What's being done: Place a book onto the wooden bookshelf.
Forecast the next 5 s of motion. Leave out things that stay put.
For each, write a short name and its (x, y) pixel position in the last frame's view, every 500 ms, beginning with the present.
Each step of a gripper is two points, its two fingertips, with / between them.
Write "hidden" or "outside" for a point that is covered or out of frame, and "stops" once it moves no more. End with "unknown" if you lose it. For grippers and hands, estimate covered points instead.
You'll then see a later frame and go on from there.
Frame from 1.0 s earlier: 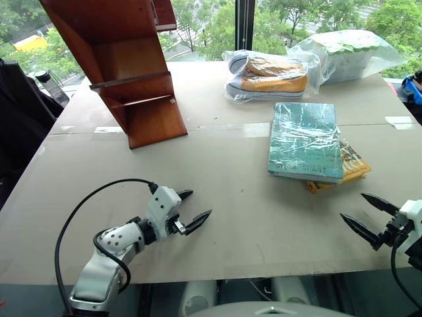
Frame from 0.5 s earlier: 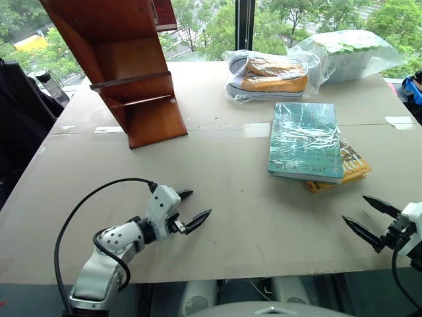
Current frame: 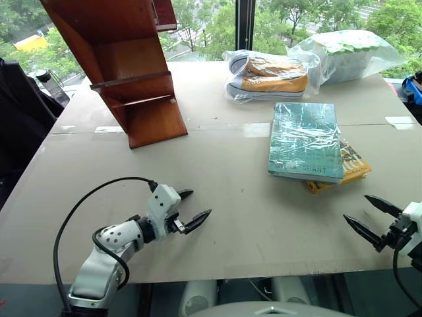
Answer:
teal plastic-wrapped book: (305, 141) (305, 141) (301, 139) (298, 139) (280, 139) (261, 139) (253, 141) (239, 147) (243, 148) (246, 148) (263, 94)
yellow plastic-wrapped book: (322, 150) (322, 150) (317, 148) (314, 148) (298, 149) (281, 150) (273, 151) (260, 157) (264, 156) (265, 157) (268, 157)
left gripper: (194, 190)/(212, 209) (202, 162)/(214, 190) (189, 147)/(201, 180) (180, 150)/(194, 181) (179, 154)/(194, 185) (177, 157)/(191, 187) (171, 158)/(186, 187) (160, 162)/(179, 187) (203, 162)/(200, 166) (229, 159)/(224, 166) (230, 132)/(227, 135)
right gripper: (364, 195)/(343, 214) (383, 131)/(348, 144) (392, 132)/(365, 152) (360, 139)/(344, 153) (328, 147)/(323, 154) (302, 139)/(299, 146) (292, 124)/(289, 132) (282, 124)/(279, 128) (325, 157)/(313, 186) (331, 162)/(315, 194) (351, 135)/(332, 163)

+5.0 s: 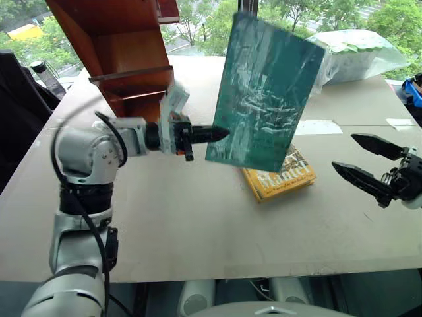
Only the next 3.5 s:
teal plastic-wrapped book: (263, 94) (225, 67) (181, 68) (156, 54) (134, 65) (132, 65) (133, 63) (130, 65)
left gripper: (230, 132)/(227, 135) (204, 88)/(203, 95) (184, 63)/(185, 75) (166, 51)/(168, 63) (152, 60)/(154, 70) (149, 61)/(151, 72) (127, 54)/(136, 80) (157, 112)/(183, 132)
right gripper: (351, 135)/(332, 163) (336, 102)/(325, 129) (318, 77)/(316, 103) (320, 75)/(316, 101) (320, 74)/(316, 100) (319, 70)/(315, 97) (322, 65)/(314, 91) (326, 121)/(314, 143)

